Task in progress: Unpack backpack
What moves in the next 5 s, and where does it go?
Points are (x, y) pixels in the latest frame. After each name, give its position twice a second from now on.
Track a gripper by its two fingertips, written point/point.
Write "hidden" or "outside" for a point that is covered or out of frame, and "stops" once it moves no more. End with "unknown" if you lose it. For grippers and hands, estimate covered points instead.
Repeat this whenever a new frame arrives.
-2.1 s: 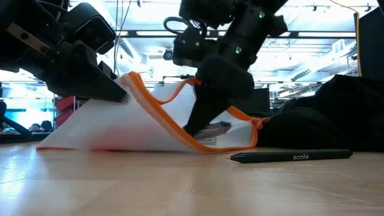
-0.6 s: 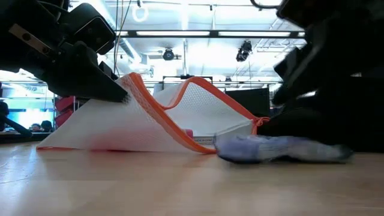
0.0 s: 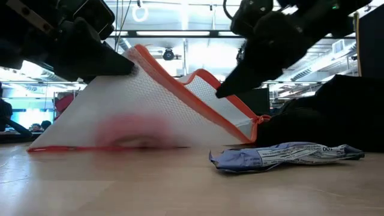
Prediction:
white mesh pouch with orange trim: (147, 108) (143, 108) (123, 109) (126, 112) (142, 110) (147, 110) stops
pink plastic case: (133, 132) (130, 132) (111, 134) (108, 136) (161, 118) (223, 85) (310, 96) (342, 82) (345, 134) (345, 138) (345, 138)
coiled cable in translucent bag: (139, 142) (137, 143) (114, 147) hidden (155, 147) stops
robot's left gripper: (136, 70)/(136, 70) (136, 66)/(136, 66) (134, 66)/(134, 66) (132, 67)/(132, 67) (130, 73)/(130, 73) (128, 74)/(128, 74) (125, 75)/(125, 75) (126, 75)/(126, 75) (128, 76)/(128, 76) (139, 73)/(139, 73) (141, 70)/(141, 70)
robot's right gripper: (217, 93)/(217, 95) (159, 103)/(161, 102) (123, 133)/(127, 125) (125, 162)/(127, 156) (165, 131)/(163, 128) (222, 74)/(212, 77) (349, 90)/(315, 93) outside/(353, 75) outside/(326, 85) (244, 46)/(245, 64) (222, 110)/(226, 114)

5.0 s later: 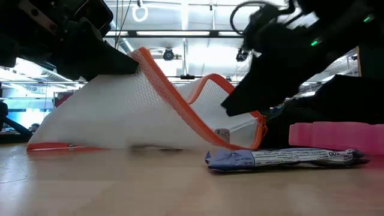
white mesh pouch with orange trim: (149, 109) (141, 109) (117, 109) (115, 112) (115, 112) stops
pink plastic case: (345, 138) (345, 138) (345, 138) (345, 138) (345, 138) (345, 138) (345, 138) (345, 138) (345, 138) (347, 138) (357, 140)
pink and white USB charger: (217, 137) hidden hidden (190, 133) (220, 130) (260, 138) (271, 139) (270, 137) (264, 112) (274, 47) (289, 78)
coiled cable in translucent bag: (155, 147) (155, 144) (135, 141) (131, 145) stops
black backpack: (330, 117) (330, 117) (330, 117) (330, 117) (330, 117) (330, 117) (330, 117) (330, 117) (327, 114) (315, 102) (318, 110)
robot's left gripper: (141, 70)/(141, 70) (140, 70)/(140, 70) (138, 70)/(138, 70) (136, 74)/(136, 74) stops
robot's right gripper: (222, 110)/(226, 114) (203, 126)/(212, 128) (183, 147)/(191, 146) (201, 136)/(201, 136) (195, 96)/(195, 96) (218, 120)/(219, 119) (260, 134)/(257, 130) (264, 148)/(266, 145) (253, 121)/(253, 122) (268, 48)/(264, 57) (292, 68)/(286, 74)

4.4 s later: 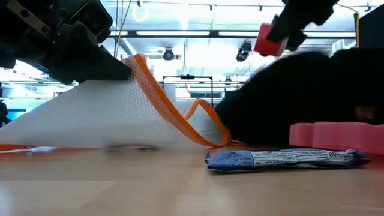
purple wrapped snack bar: (286, 159) (289, 160) (291, 161) (295, 163) (299, 164) (299, 164) (299, 164) (276, 161) (271, 161) stops
pink plastic case: (345, 138) (355, 140) (365, 141) hidden hidden hidden hidden (378, 154) (369, 153) stops
pink and white USB charger: (271, 41) (286, 72) (302, 102) (302, 84) (319, 77) (336, 142) (335, 142) (324, 139) (307, 140) (303, 140) (303, 140)
black backpack: (315, 101) (317, 108) (320, 115) stops
black pen: hidden hidden hidden hidden hidden hidden hidden (279, 155) (272, 154) stops
robot's right gripper: (267, 44)/(262, 54) (286, 78)/(283, 81) (322, 134)/(316, 134) (289, 96)/(287, 99) (336, 91)/(321, 99) (340, 130)/(315, 135) outside outside (329, 34)/(324, 38) (222, 127)/(222, 127) (171, 119)/(171, 119)

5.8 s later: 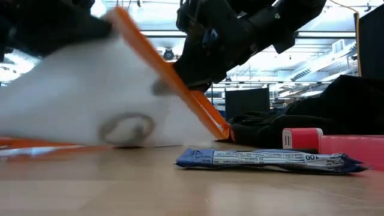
white mesh pouch with orange trim: (99, 93) (95, 97) (91, 101) (87, 105) (85, 112) (83, 120) (81, 130) (81, 143) stops
coiled cable in translucent bag: (127, 129) hidden hidden hidden hidden hidden (155, 129) (213, 90) (247, 61) (279, 101) (258, 137)
orange patterned round box: hidden hidden hidden hidden hidden hidden (103, 137) (117, 140) stops
robot's left gripper: (115, 27)/(115, 27) outside (130, 8)/outside (128, 51)/(108, 35) (107, 57)/(82, 42) (104, 60)/(81, 46) (103, 63)/(81, 49) (103, 63)/(81, 49) (103, 62)/(81, 48) (107, 64)/(88, 49) (111, 65)/(93, 51)
robot's right gripper: (152, 91)/(152, 91) (154, 95)/(154, 95) (159, 95)/(156, 96) (136, 121)/(137, 120) (109, 159)/(119, 151) (121, 151)/(122, 151) (174, 118)/(174, 118) (225, 71)/(225, 71) (244, 10)/(244, 10) (285, 23)/(284, 24) (274, 14)/(262, 32)

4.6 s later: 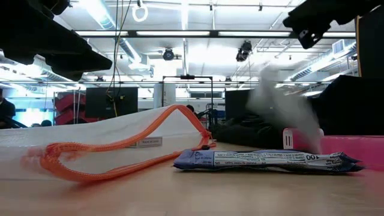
white mesh pouch with orange trim: (81, 143) (81, 143) (81, 143) (85, 142) (92, 124) (99, 116) (104, 122) (109, 128) (116, 136) stops
purple wrapped snack bar: (268, 161) (272, 163) (272, 163) (272, 163) (283, 164) (291, 164) stops
coiled cable in translucent bag: (285, 110) (251, 144) (251, 144) (251, 144) (258, 144) (264, 144) stops
orange patterned round box: (117, 140) (117, 140) (117, 140) (112, 139) hidden hidden hidden (225, 88) (255, 89) (339, 99) (365, 113)
robot's left gripper: (109, 65)/(90, 50) (113, 65)/(99, 52) (113, 87)/(113, 82) (99, 119)/(101, 119) (102, 141)/(103, 141) (111, 142)/(111, 141) (106, 145)/(105, 146) (99, 149)/(99, 150) (97, 150)/(96, 151) (98, 149)/(98, 150) (100, 148)/(99, 148)
robot's right gripper: (288, 18)/(286, 21) (264, 32)/(252, 47) (190, 119)/(190, 118) (167, 123)/(171, 121) (138, 126)/(149, 126) (102, 150)/(121, 144) (122, 148)/(133, 144) (182, 124)/(182, 120) (239, 101)/(233, 100) (330, 101)/(313, 109) (371, 95)/(329, 113)

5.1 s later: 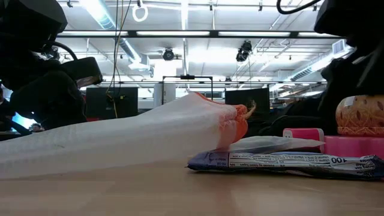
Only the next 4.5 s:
white mesh pouch with orange trim: (117, 138) (117, 138) (112, 137) (104, 136) (96, 135) (97, 126) (125, 121) (130, 115) (131, 118) (132, 118)
coiled cable in translucent bag: (266, 145) (266, 145) (266, 145) (266, 145) (266, 145) (266, 145) (274, 145) (298, 145) (301, 144) (301, 144)
robot's left gripper: (100, 148)/(99, 148) (100, 148)/(100, 148) (102, 146)/(101, 147) (107, 138)/(105, 137) (85, 108)/(80, 105) (24, 164)/(15, 166) (64, 160)/(57, 160) (77, 167)/(71, 168) (82, 163)/(74, 164) (86, 163)/(79, 163)
robot's right gripper: (360, 96)/(322, 113) (255, 80)/(249, 91) (187, 122)/(187, 126) (156, 123)/(155, 124) (161, 122)/(155, 124) (158, 114)/(151, 115) (144, 117)/(138, 118) (99, 132)/(98, 127) (117, 154)/(115, 149) (119, 180)/(118, 178)

